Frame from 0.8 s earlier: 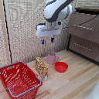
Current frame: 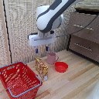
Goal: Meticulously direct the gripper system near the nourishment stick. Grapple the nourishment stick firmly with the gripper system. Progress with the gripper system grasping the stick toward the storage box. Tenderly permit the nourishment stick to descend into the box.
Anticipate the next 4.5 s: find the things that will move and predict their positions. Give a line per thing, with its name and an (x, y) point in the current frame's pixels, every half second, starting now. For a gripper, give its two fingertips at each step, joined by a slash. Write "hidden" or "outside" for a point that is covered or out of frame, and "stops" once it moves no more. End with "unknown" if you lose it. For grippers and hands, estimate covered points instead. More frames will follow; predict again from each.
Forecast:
yellow snack bar box: (41, 69) (41, 69) (41, 69) (41, 69) (42, 68) (42, 60) (42, 51) (39, 44) (31, 50) (25, 54)
gripper: (47, 50)/(38, 52) (46, 57)/(37, 59) (46, 64)/(37, 66) (45, 65)/(38, 67) (43, 65)/(40, 66) (42, 57)/(40, 57) (41, 47)/(40, 48) (39, 37)/(37, 38) (31, 39)/(29, 39) (23, 52)/(20, 53)

